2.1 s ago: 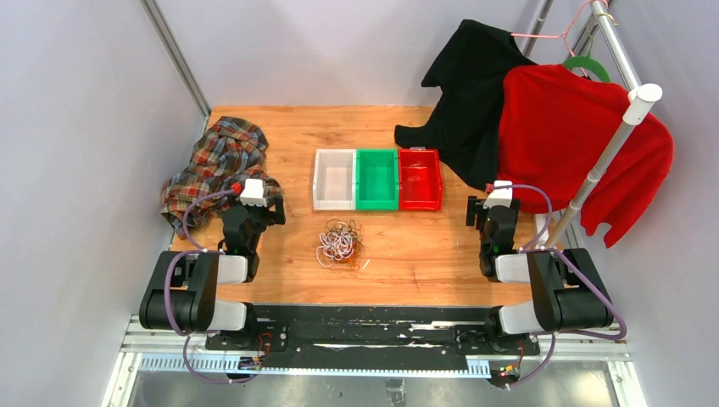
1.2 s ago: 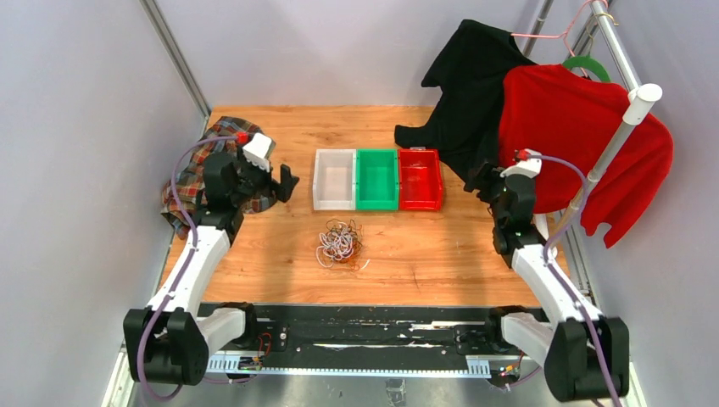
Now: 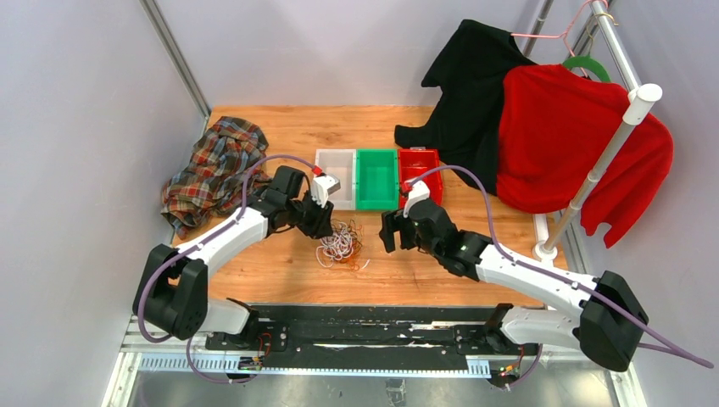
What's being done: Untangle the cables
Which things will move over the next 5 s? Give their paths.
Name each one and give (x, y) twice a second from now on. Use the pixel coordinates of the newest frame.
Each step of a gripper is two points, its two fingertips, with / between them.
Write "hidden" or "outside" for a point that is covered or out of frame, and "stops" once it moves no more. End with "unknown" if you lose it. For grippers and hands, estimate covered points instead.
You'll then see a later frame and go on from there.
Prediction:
black cable: (340, 234) (339, 233) (334, 229) (333, 220) (329, 199) (327, 181) (325, 163) (311, 135) (279, 94) (267, 75) (331, 145)
black cable: (345, 238) (344, 237) (339, 237) (338, 234) (337, 228) (348, 230) (360, 232) (367, 232) (370, 229) stops
black cable: (345, 243) (344, 242) (339, 240) (337, 237) (336, 231) (348, 233) (359, 235) (367, 235) stops
orange cable: (344, 250) (344, 250) (334, 246) (328, 244) (324, 241) (333, 248) (342, 256) stops
white cable: (336, 245) (334, 244) (328, 241) (327, 237) (329, 231) (339, 234) (349, 236) stops
robot's left gripper: (328, 228)/(333, 233) (335, 220)/(335, 220) (333, 211)/(333, 211) (328, 198)/(328, 198) (328, 163)/(328, 163) (310, 109)/(310, 109) (301, 98)/(301, 98) (300, 97)/(300, 97) (261, 66)/(261, 66) (240, 35)/(240, 35) (314, 97)/(314, 97)
robot's right gripper: (381, 233)/(406, 223) (368, 230)/(394, 219) (335, 222)/(360, 207) (322, 211)/(347, 200) (328, 223)/(351, 213) (354, 249)/(372, 241) (356, 225)/(381, 215) (311, 205)/(333, 187) (324, 225)/(330, 220) (343, 243)/(348, 241) (362, 220)/(381, 213)

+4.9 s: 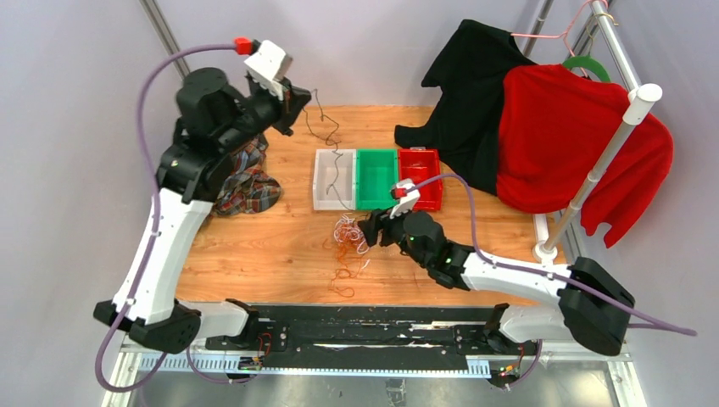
black cable: (330, 145) (335, 144) (333, 167) (333, 140) (338, 176) (337, 188) (337, 190) (337, 191) (337, 191) (338, 189) (335, 183)
robot's left gripper: (311, 94)/(311, 94) (327, 102)/(327, 102) (330, 127)/(330, 127) (328, 115)/(328, 115) (335, 154)/(335, 154) (336, 172)/(336, 172) (329, 153)/(348, 175) (331, 170)/(349, 192) (331, 191)/(340, 214) (341, 193)/(341, 193) (331, 179)/(331, 179)
robot's right gripper: (359, 222)/(377, 214) (383, 212)/(402, 208) (390, 210)/(408, 207) (392, 212)/(410, 209) (396, 211)/(414, 209) (394, 212)/(412, 210) (389, 219)/(408, 217) (382, 214)/(387, 213) (386, 212)/(386, 212) (391, 221)/(391, 221) (393, 222)/(393, 222)

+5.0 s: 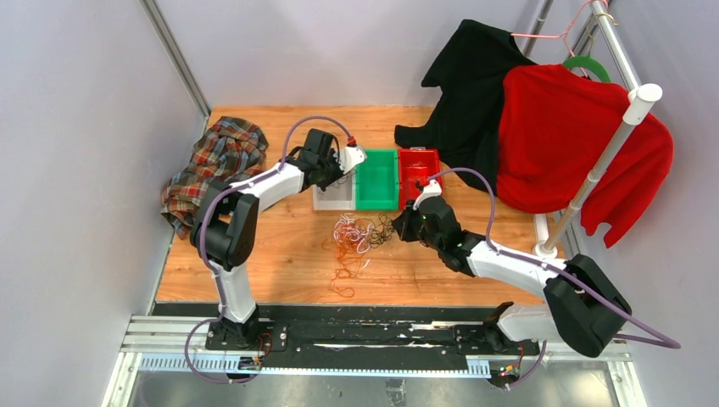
black cable: (377, 230) (377, 230) (370, 230) (362, 229) (360, 229) (363, 232) (368, 248) (368, 248) (368, 249) (366, 249) (352, 242)
black cable: (374, 233) (374, 233) (369, 234) (361, 235) (358, 235) (362, 238) (374, 256) (374, 256) (374, 256) (372, 257) (358, 252)
white cable: (352, 234) (352, 234) (352, 233) (352, 234) (352, 234) (352, 234) (353, 238) (356, 240) (356, 241) (354, 241) (354, 249)
robot's left gripper: (332, 178)/(332, 178) (323, 167)/(336, 187) (352, 172)/(363, 198) (359, 198)/(362, 217) (356, 213)/(357, 223) (353, 204)/(353, 204) (343, 191)/(347, 222) (345, 218)/(344, 248) (371, 236)/(366, 256) (371, 239)/(371, 239) (360, 218)/(360, 218)
robot's right gripper: (393, 222)/(393, 222) (392, 219)/(393, 219) (384, 212)/(384, 212) (368, 203)/(368, 203) (361, 200)/(361, 200) (371, 196)/(371, 195) (367, 192)/(368, 192) (385, 231)/(397, 229) (402, 229)/(414, 228) (402, 228)/(414, 226) (358, 194)/(370, 191)

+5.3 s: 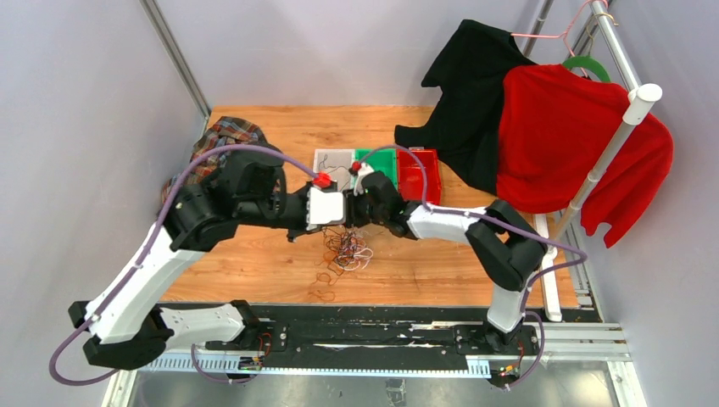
black cable: (343, 238) (340, 237) (342, 233) (340, 222) (340, 206) (335, 158) hidden (343, 129) (342, 155) (341, 168) (341, 137)
black cable: (349, 250) (345, 274) (345, 273) (346, 270) (352, 269) (376, 285) (389, 294) stops
orange cable: (333, 266) (327, 272) (327, 272) (327, 270) (327, 269) (332, 274) (338, 281) stops
white cable: (354, 254) (356, 269) (355, 269) (353, 266) (352, 267) (362, 278) (371, 283) stops
robot's left gripper: (341, 223)/(341, 223) (336, 197)/(336, 197) (340, 178)/(340, 178) (342, 175)/(342, 175) (337, 146)/(337, 146) (302, 78)/(302, 78) outside outside (324, 104)/(324, 104) (327, 93)/(327, 93) (315, 69)/(315, 69)
robot's right gripper: (336, 220)/(343, 217) (355, 226)/(365, 222) (366, 209)/(382, 195) (340, 213)/(358, 198) (330, 233)/(344, 224) (356, 259)/(367, 253) (361, 262)/(376, 255) (363, 252)/(382, 243) (357, 205)/(380, 191) (357, 202)/(380, 189) (376, 237)/(398, 226)

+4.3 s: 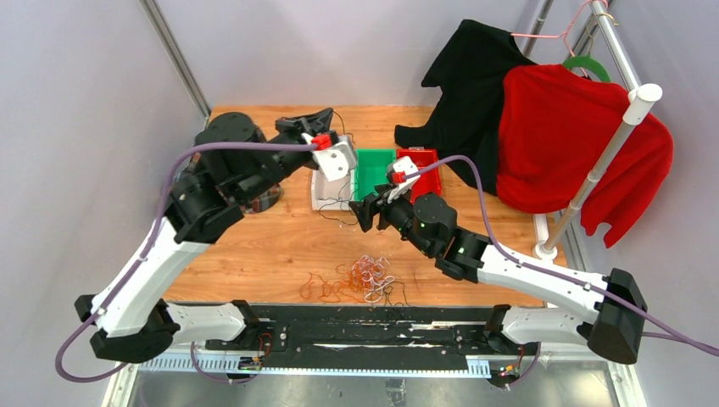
black cable: (342, 180) (341, 149) (340, 117) (291, 39) (270, 64) (301, 108) (307, 124) (307, 104) (321, 142) (330, 167) (336, 183)
robot's left gripper: (332, 110)/(332, 110) (317, 75)/(317, 75) (297, 32)/(297, 32) outside outside (290, 49)/(290, 49) (300, 49)/(300, 49) (291, 30)/(291, 30) (319, 84)/(319, 84) (338, 127)/(338, 127) (343, 150)/(343, 150)
robot's right gripper: (350, 201)/(373, 187) (370, 227)/(392, 216) (383, 249)/(404, 239) (388, 258)/(411, 250) (402, 259)/(425, 252) (406, 251)/(430, 245) stops

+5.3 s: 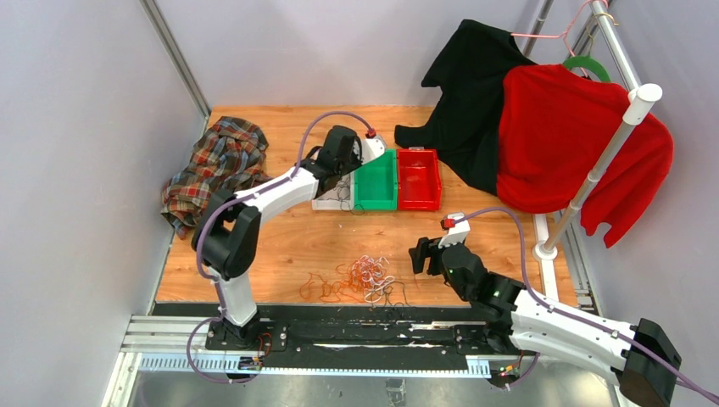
orange cable: (343, 282) (343, 282) (343, 282) (343, 282) (342, 277) (340, 269) (338, 260) (342, 254) (351, 249) (358, 227) (356, 196)
white cable: (374, 279) (374, 279) (374, 279) (374, 279) (371, 273) (367, 264) (362, 254) (362, 256) (367, 268) (371, 276) (370, 273)
robot's left gripper: (342, 157)/(342, 157) (337, 153)/(348, 168) (341, 142)/(357, 167) (358, 244)/(359, 266) (354, 262)/(354, 265) (357, 238)/(357, 238) (355, 230)/(355, 230) (357, 223)/(357, 223) (358, 200)/(358, 200) (345, 110)/(345, 110) (319, 7)/(319, 7)
robot's right gripper: (411, 248)/(435, 244) (412, 250)/(436, 245) (413, 249)/(437, 244) (415, 249)/(439, 244) (415, 251)/(437, 246) (398, 245)/(422, 237) (363, 236)/(384, 221) (347, 230)/(365, 218) (358, 240)/(367, 235) (379, 262)/(389, 257) (371, 249)/(383, 245)

